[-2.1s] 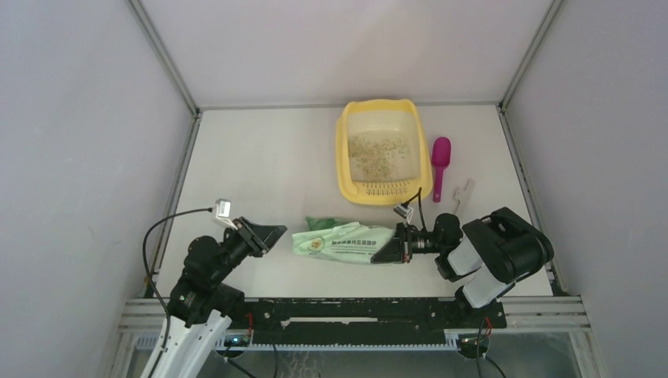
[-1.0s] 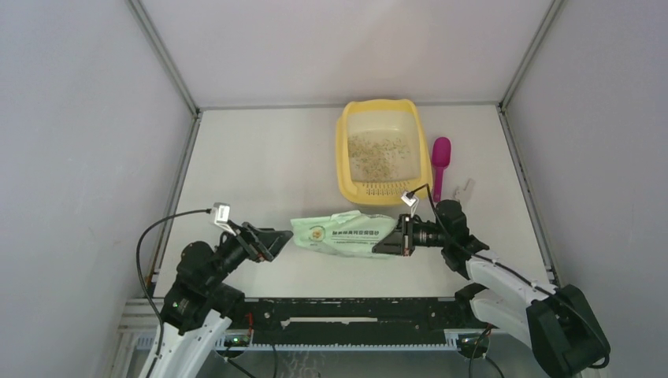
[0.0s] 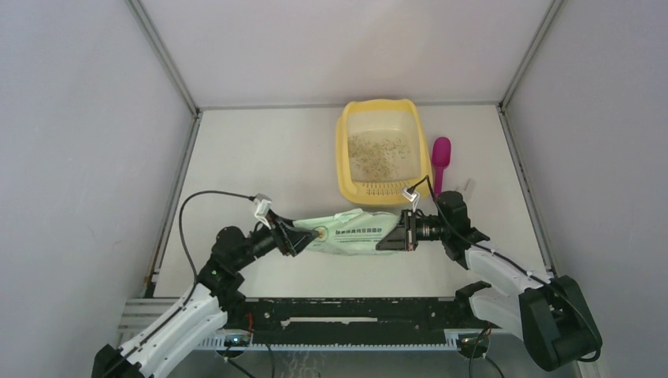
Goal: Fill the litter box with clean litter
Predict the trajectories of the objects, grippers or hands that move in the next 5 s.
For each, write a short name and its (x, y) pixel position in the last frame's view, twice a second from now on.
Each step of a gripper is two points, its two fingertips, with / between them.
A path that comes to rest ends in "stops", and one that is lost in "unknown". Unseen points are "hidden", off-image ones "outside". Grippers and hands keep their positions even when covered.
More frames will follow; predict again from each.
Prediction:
green litter bag: (348, 232) (350, 234) (352, 241) (352, 247) stops
robot's left gripper: (310, 225)/(318, 232) (317, 228)/(317, 228) (318, 237)/(318, 237) (318, 244)/(318, 244) (316, 252)/(316, 252) (314, 251)/(314, 251) (313, 250)/(313, 250) (315, 252)/(315, 252) (317, 256)/(317, 256) stops
robot's right gripper: (376, 245)/(376, 245) (377, 240)/(378, 239) (380, 251)/(380, 251) (380, 259)/(380, 259) (376, 268)/(376, 268) (383, 261)/(386, 262) (376, 252)/(380, 251) (357, 254)/(360, 254) (358, 269)/(361, 269) (377, 270)/(380, 271) (380, 283)/(383, 284)

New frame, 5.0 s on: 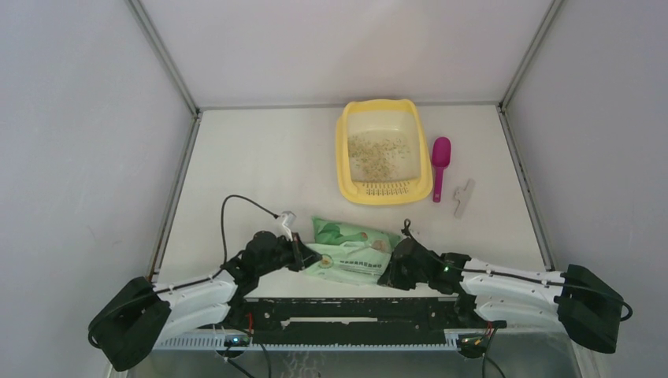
green litter bag: (353, 250) (353, 250) (344, 248) stops
robot's left gripper: (320, 257)/(320, 257) (320, 255)/(320, 255) (308, 254)/(308, 254) (309, 256)/(309, 256) (309, 257)/(310, 257) (307, 257)/(308, 257) (309, 255)/(311, 255) (307, 253)/(309, 253) (299, 255)/(303, 255) stops
robot's right gripper: (381, 283)/(383, 284) (383, 284)/(385, 285) (384, 283)/(387, 284) (372, 270)/(375, 271) (379, 272)/(382, 272) (372, 272)/(375, 273) (366, 273)/(370, 273) (346, 273)/(350, 272) (343, 274)/(347, 273) (357, 273)/(367, 271) (361, 280)/(374, 281)

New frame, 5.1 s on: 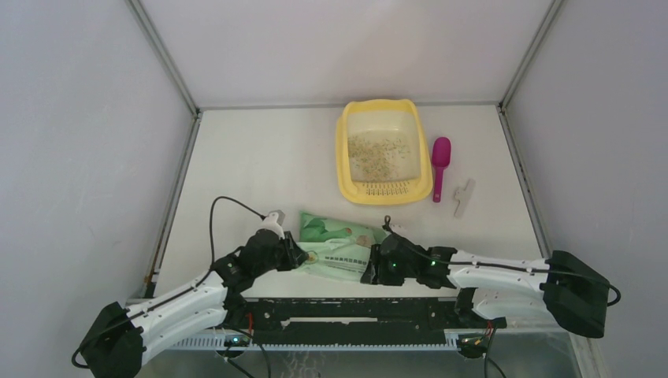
green litter bag: (340, 247) (340, 247) (340, 247) (341, 246) (341, 245) (341, 245) (343, 243) (351, 232) (359, 229) stops
robot's left gripper: (301, 256)/(307, 256) (302, 256)/(307, 256) (302, 256)/(307, 256) (303, 257)/(308, 256) (305, 257)/(311, 256) (308, 258)/(313, 257) (305, 257)/(316, 256) (285, 239)/(307, 238) (292, 228)/(317, 238) (310, 231)/(335, 250) (335, 232)/(355, 260)
robot's right gripper: (362, 280)/(376, 280) (368, 277)/(382, 280) (360, 274)/(372, 279) (364, 270)/(374, 275) (361, 270)/(368, 274) (361, 267)/(369, 273) (360, 264)/(360, 264) (370, 249)/(370, 249) (379, 241)/(379, 241) (382, 233)/(382, 233) (384, 232)/(384, 232)

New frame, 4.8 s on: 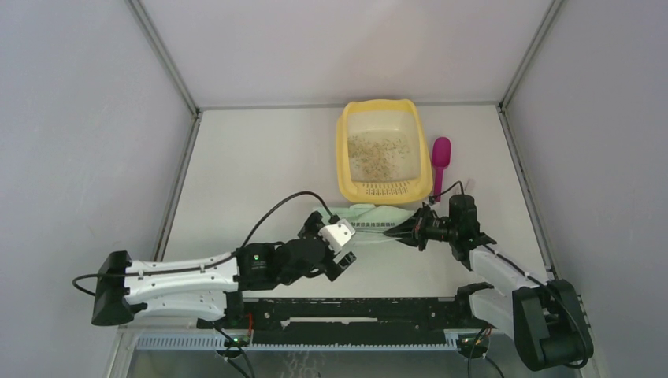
green litter bag: (361, 224) (361, 223) (361, 225) (361, 227) (360, 228) (358, 231) (355, 231) (353, 232) (348, 233) (342, 235) (338, 236)
robot's left gripper: (327, 229)/(348, 255) (347, 235)/(363, 265) (352, 228)/(364, 247) (357, 237)/(359, 239) (352, 236)/(353, 238) (344, 237)/(352, 249) (350, 228)/(367, 255) (352, 231)/(368, 258) (357, 243)/(358, 244) (344, 240)/(345, 240) (341, 240)/(341, 241)
robot's right gripper: (384, 233)/(384, 233) (383, 231)/(383, 231) (384, 230)/(384, 230) (384, 229)/(384, 229) (384, 226)/(384, 226) (383, 233)/(383, 233) (377, 238)/(377, 238) (374, 239)/(374, 239) (372, 237)/(373, 238) (399, 199)/(402, 205) (444, 188)/(452, 193)

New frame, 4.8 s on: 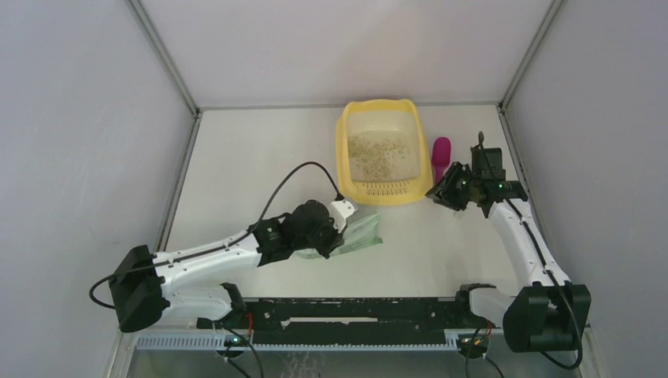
robot's right gripper: (428, 194)/(435, 200) (458, 185)/(469, 190) (457, 185)/(470, 190) (455, 191)/(468, 195) (454, 188)/(466, 191) (452, 192)/(464, 194) (462, 195)/(462, 195) (463, 185)/(463, 185) (453, 187)/(465, 188) (458, 191)/(468, 191) (459, 194)/(469, 194)

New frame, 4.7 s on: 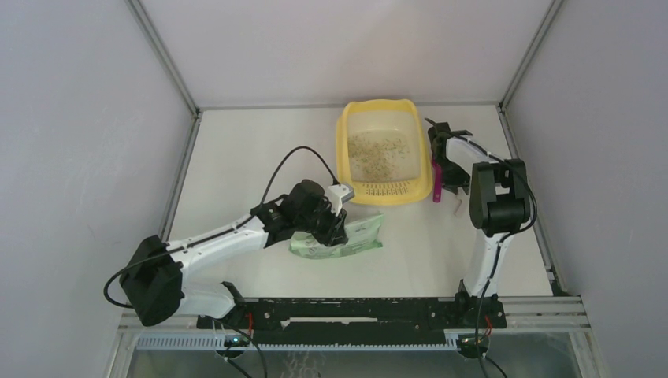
robot's left gripper: (343, 236)/(347, 240) (344, 236)/(348, 239) (345, 235)/(349, 239) (345, 234)/(349, 238) (346, 233)/(350, 237) (348, 230)/(352, 234) (350, 230)/(353, 234) (350, 228)/(354, 232) (351, 227)/(355, 231) (351, 225)/(354, 229) (347, 221)/(352, 226)
robot's right gripper: (459, 192)/(469, 192) (461, 197)/(470, 196) (468, 196)/(468, 196) (459, 185)/(478, 184) (465, 191)/(477, 189) (465, 197)/(477, 195) (469, 197)/(478, 196) (474, 202)/(480, 200) (480, 204)/(480, 204) (479, 197)/(479, 197) (449, 188)/(449, 188)

